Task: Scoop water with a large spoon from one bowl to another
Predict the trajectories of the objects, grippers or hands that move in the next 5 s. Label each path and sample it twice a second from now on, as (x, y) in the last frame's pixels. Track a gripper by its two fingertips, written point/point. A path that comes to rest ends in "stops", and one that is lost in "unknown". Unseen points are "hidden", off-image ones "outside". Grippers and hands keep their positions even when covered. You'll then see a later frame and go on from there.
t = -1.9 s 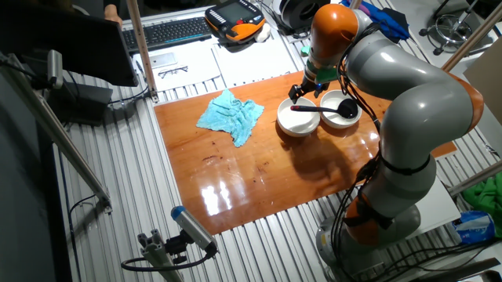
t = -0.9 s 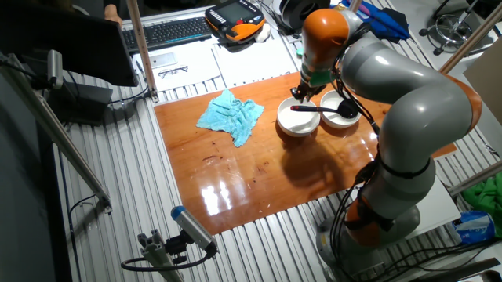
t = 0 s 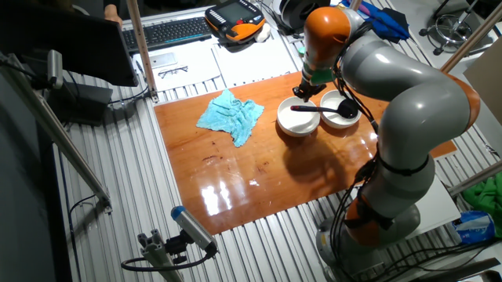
gripper: (304, 100)/(304, 100) (307, 101)/(307, 101) (310, 102)/(310, 102) (312, 102)/(312, 102) (315, 103)/(315, 103) (318, 105)/(318, 105) (319, 105)/(319, 105) (318, 104)/(318, 104) (317, 103)/(317, 103) (315, 102)/(316, 103) (313, 99)/(316, 105)

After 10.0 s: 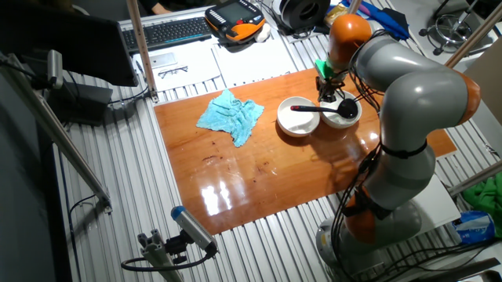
gripper: (319, 101)/(319, 101) (317, 101)/(318, 102) (316, 100)/(318, 106) (316, 102)/(318, 107) (315, 103)/(317, 109) (315, 106)/(318, 111) (314, 104)/(318, 113) (313, 104)/(316, 114) stops

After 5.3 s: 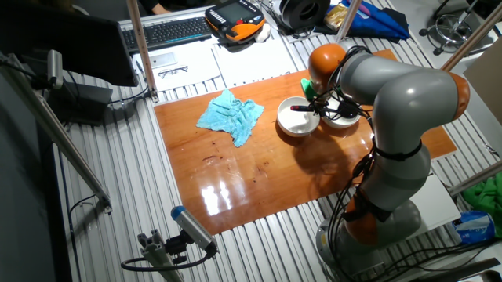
gripper: (311, 108)/(313, 114) (311, 109)/(314, 114) (311, 109)/(314, 115) (313, 110)/(314, 114) (313, 110)/(315, 115) (315, 110)/(317, 115) (316, 110)/(318, 114) (318, 109)/(320, 114) (319, 107)/(321, 112) stops

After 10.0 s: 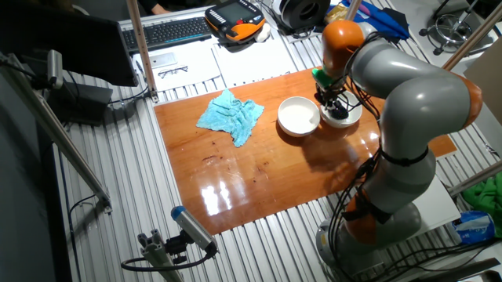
black ladle with red tip: (333, 106) (333, 104) (334, 103) (334, 102) (335, 102) (334, 101) (333, 101) (332, 99) (329, 99) (326, 100) (323, 100)
gripper: (321, 105)/(324, 109) (322, 103)/(325, 107) (323, 100)/(327, 105) (324, 101)/(327, 105) (324, 100)/(328, 105) (324, 100)/(327, 105) (323, 100)/(326, 104) (321, 99)/(325, 103) (319, 98)/(322, 103) (315, 98)/(319, 103) (312, 99)/(315, 104)

